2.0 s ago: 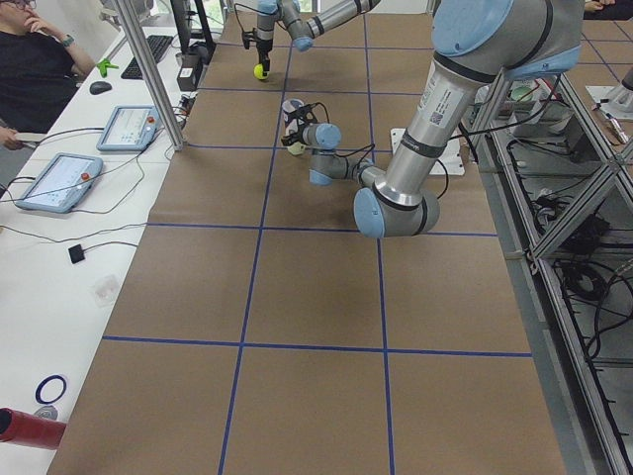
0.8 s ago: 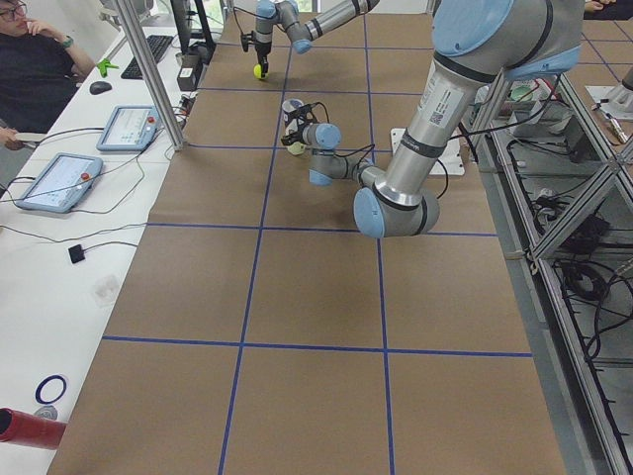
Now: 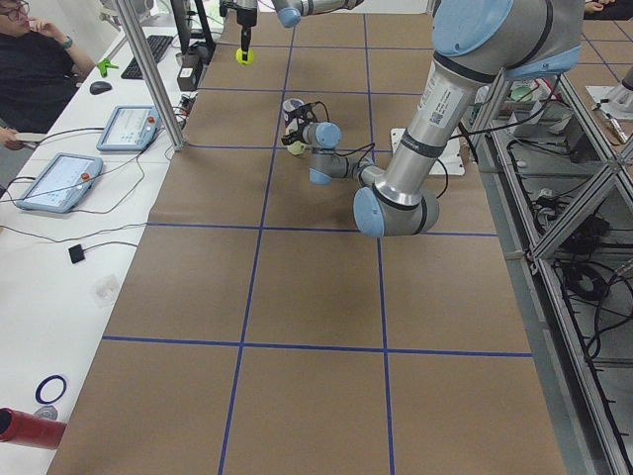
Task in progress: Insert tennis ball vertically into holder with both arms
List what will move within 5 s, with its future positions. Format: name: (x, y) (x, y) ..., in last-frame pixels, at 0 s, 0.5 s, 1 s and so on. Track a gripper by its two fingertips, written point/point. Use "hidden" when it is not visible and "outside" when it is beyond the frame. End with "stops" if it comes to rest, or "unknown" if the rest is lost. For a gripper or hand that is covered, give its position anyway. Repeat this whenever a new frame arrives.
yellow tennis ball: (244, 56) (256, 70) (269, 82) (285, 90) (290, 93) (292, 111) (294, 130) stops
robot's right gripper: (245, 61)/(246, 55) (257, 74)/(259, 70) (269, 89)/(272, 85) (283, 96)/(285, 91) (290, 99)/(292, 94) (290, 98)/(293, 91) (291, 94)/(295, 88) (290, 88)/(295, 81) (288, 86)/(293, 79) stops

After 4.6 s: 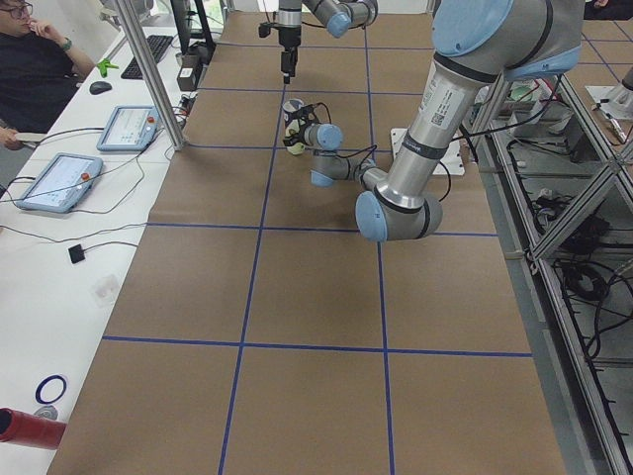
robot's left gripper: (287, 138)/(306, 129) (289, 141)/(308, 132) (300, 150)/(320, 141) (287, 151)/(307, 139) (260, 172)/(276, 156) (248, 195)/(263, 175) (256, 244)/(265, 219) (280, 292)/(279, 261) (292, 315)/(289, 283) (291, 328)/(290, 294) (291, 335)/(290, 301)
robot's right gripper: (286, 85)/(291, 78) (285, 84)/(290, 77) (282, 77)/(288, 71) (277, 60)/(281, 53) (278, 42)/(279, 32) (286, 21)/(283, 11) (292, 19)/(289, 11) (302, 15)/(301, 7) (307, 7)/(308, 0) (309, 3)/outside (310, 4)/outside

